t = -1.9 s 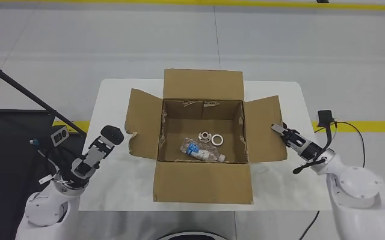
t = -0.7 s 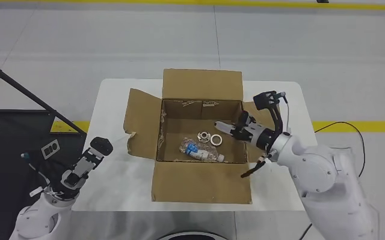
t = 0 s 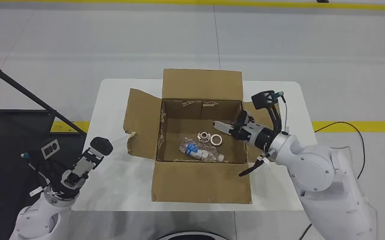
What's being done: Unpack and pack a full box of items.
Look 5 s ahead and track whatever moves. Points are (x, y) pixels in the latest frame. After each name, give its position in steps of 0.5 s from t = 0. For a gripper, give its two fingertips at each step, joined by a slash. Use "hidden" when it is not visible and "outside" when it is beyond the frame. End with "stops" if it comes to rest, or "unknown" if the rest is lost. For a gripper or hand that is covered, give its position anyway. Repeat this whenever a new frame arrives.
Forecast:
white tape roll: (216, 140) (216, 140) (216, 140) (216, 140) (216, 140) (215, 139) (213, 134) (254, 125) (295, 115) (293, 124) (291, 131)
robot's right gripper: (212, 125)/(239, 116) (195, 134)/(225, 112) (201, 141)/(220, 125) (210, 139)/(223, 131) (214, 139)/(225, 132) (216, 138)/(220, 136) (216, 132)/(216, 132) (240, 113)/(241, 112) (299, 114)/(299, 115) (295, 128)/(296, 128) (291, 129)/(300, 131)

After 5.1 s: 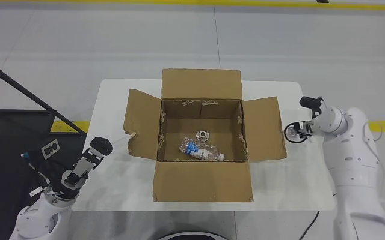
clear plastic bottle with blue label: (202, 151) (202, 151) (202, 151) (202, 151) (202, 151) (202, 151) (202, 150) (201, 148) (204, 144) (207, 144) (209, 144)
robot's right gripper: (290, 129)/(302, 131) (293, 110)/(331, 117) (245, 109)/(284, 92) (200, 144)/(220, 115) (191, 155)/(209, 128) (193, 160)/(209, 137) (194, 157)/(205, 140) (193, 154)/(204, 140) (197, 146)/(200, 142) (210, 146)/(214, 141) (207, 150)/(219, 137)

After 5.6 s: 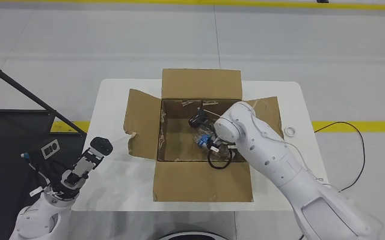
clear plastic bottle with blue label: (212, 145) (211, 143) (209, 142) (224, 130) (285, 114) (298, 135) (294, 143) (292, 143) (287, 145) stops
robot's right gripper: (203, 152)/(224, 130) (201, 155)/(220, 133) (204, 148)/(215, 136) (202, 138)/(215, 123) (277, 109)/(298, 107) (287, 137)/(303, 139) (283, 144)/(299, 146) (280, 141)/(304, 145) (292, 122)/(319, 130) (272, 124)/(290, 124) (257, 132)/(275, 129)

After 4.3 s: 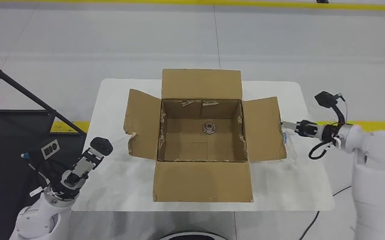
open cardboard box: (202, 133) (202, 133) (196, 133) (191, 132) (185, 131) (183, 131) (183, 131) (183, 131) (183, 131) (182, 130) (182, 127)
round metal flange: (209, 128) (209, 128) (205, 127) (200, 127) (195, 127) (194, 127) (194, 127) hidden hidden hidden hidden
robot's left gripper: (107, 139)/(85, 163) (107, 139)/(85, 163) (107, 139)/(85, 163) (107, 139)/(85, 163) (107, 139)/(85, 163) (105, 137)/(83, 160) (70, 137)/(42, 159) (74, 137)/(45, 159) stops
robot's right gripper: (281, 123)/(301, 126) (264, 130)/(281, 128) (248, 135)/(268, 129) (238, 136)/(260, 128) (232, 134)/(255, 125) (230, 127)/(265, 109) (184, 125)/(216, 99) (170, 138)/(197, 114) (181, 131)/(201, 118) (186, 129)/(200, 120) (185, 127)/(199, 119)

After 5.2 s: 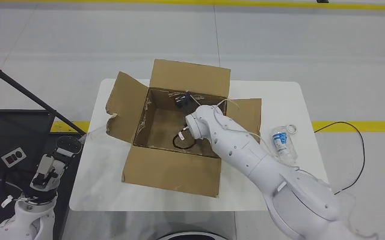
robot's left gripper: (74, 137)/(46, 159) (76, 137)/(49, 157) (114, 158)/(100, 168) (128, 162)/(120, 166) (132, 163)/(132, 163) (135, 168)/(135, 168) (139, 173)/(138, 176) (141, 177)/(139, 181) stops

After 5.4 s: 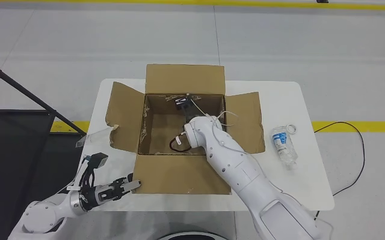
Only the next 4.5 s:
round metal flange: hidden hidden hidden hidden hidden (186, 125) (230, 113) (288, 127) (296, 132) (303, 136)
robot's left gripper: (142, 178)/(139, 183) (143, 179)/(141, 183) (143, 179)/(141, 183) (142, 178)/(140, 182) (142, 176)/(139, 180) (135, 169)/(128, 179) (127, 164)/(118, 173) stops
robot's right gripper: (187, 124)/(196, 121) (187, 133)/(192, 130) (185, 136)/(195, 131) (184, 135)/(194, 129) (185, 131)/(191, 128) (181, 126)/(188, 122) (225, 114)/(233, 110) (285, 123)/(293, 125) (300, 125)/(307, 129) (301, 133)/(308, 136)

